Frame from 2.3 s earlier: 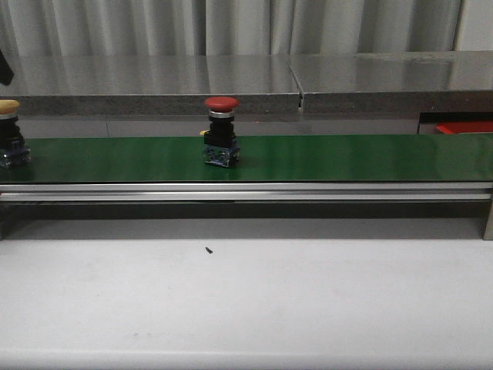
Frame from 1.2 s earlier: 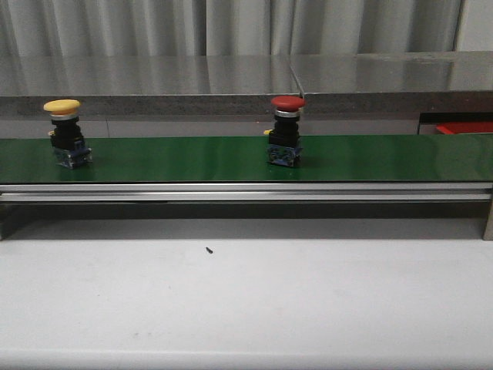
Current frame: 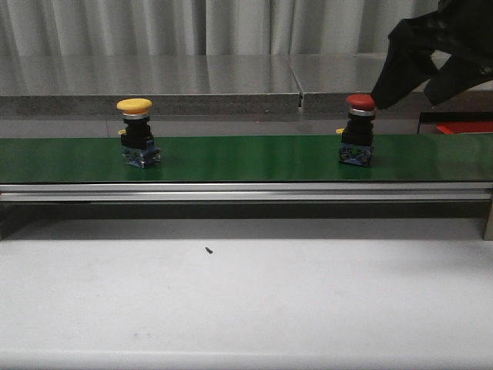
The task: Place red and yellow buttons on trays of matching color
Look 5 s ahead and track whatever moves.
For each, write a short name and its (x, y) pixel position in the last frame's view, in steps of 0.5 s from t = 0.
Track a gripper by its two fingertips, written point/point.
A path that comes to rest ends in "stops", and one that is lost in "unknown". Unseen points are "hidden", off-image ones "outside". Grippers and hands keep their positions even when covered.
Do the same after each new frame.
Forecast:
red push button: (358, 131) (390, 130) hidden hidden hidden hidden hidden hidden hidden hidden hidden
yellow push button: (139, 133) (169, 133) (199, 133) (230, 133) (260, 132) (290, 132) (318, 132) (345, 131) (381, 131) (415, 131) (445, 130)
robot's right gripper: (396, 105)/(439, 104) (383, 124)/(411, 125) (454, 54)/(479, 56) outside outside outside outside outside outside (461, 112)/outside (440, 132)/(481, 129)

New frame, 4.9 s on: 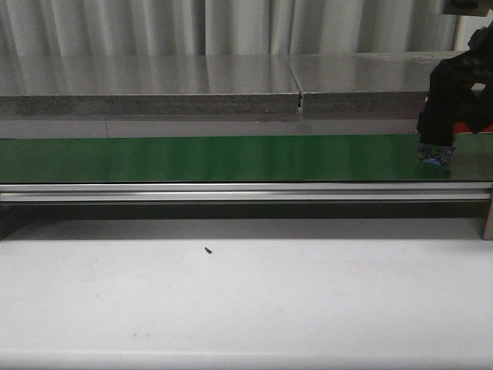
yellow push button: (440, 130) (456, 130) hidden hidden hidden hidden hidden hidden hidden hidden hidden
robot's right gripper: (442, 136)/(484, 133) (446, 136)/(470, 134) outside outside outside outside outside outside outside outside outside

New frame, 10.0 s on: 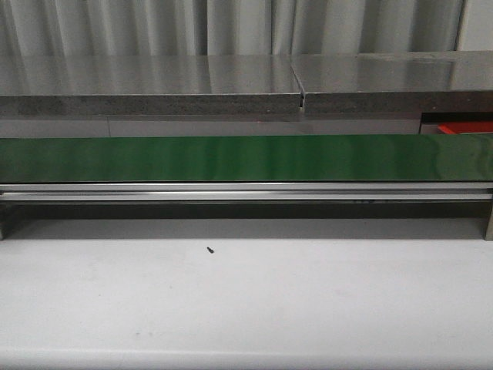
red push button: hidden hidden hidden (5, 134) (28, 134) (56, 133) (87, 133) (119, 132) (149, 132) (176, 132) (205, 132)

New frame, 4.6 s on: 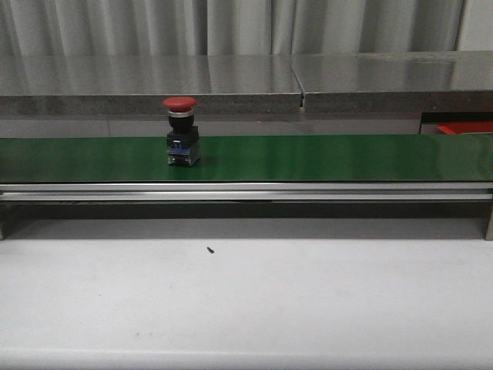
red push button: (182, 132) (211, 132) (241, 132) (269, 131) (299, 131) (328, 131) (358, 130) (389, 130) (413, 119) (450, 87) (491, 73)
yellow push button: hidden hidden (8, 135) (35, 134) (63, 134) (91, 134) (119, 133) (148, 133) (177, 133) (207, 133) (238, 133)
robot's right gripper: outside outside outside outside outside outside (459, 96)/outside (420, 105)/(464, 108) (409, 126)/(442, 127) (447, 69)/(472, 70) outside

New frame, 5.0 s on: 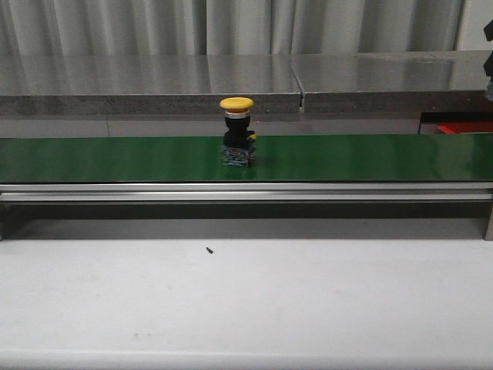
red push button: (491, 73) (491, 106) (488, 129) (487, 139) (485, 140) (485, 140) (486, 140) hidden hidden hidden (486, 140)
yellow push button: (238, 133) (265, 132) (294, 132) (324, 131) (353, 131) (383, 131) (415, 130) (445, 130) (473, 129) hidden hidden
robot's right gripper: outside (490, 115)/outside (487, 132)/outside (483, 106)/outside outside outside outside (487, 128)/outside (466, 127)/outside (473, 121)/outside outside

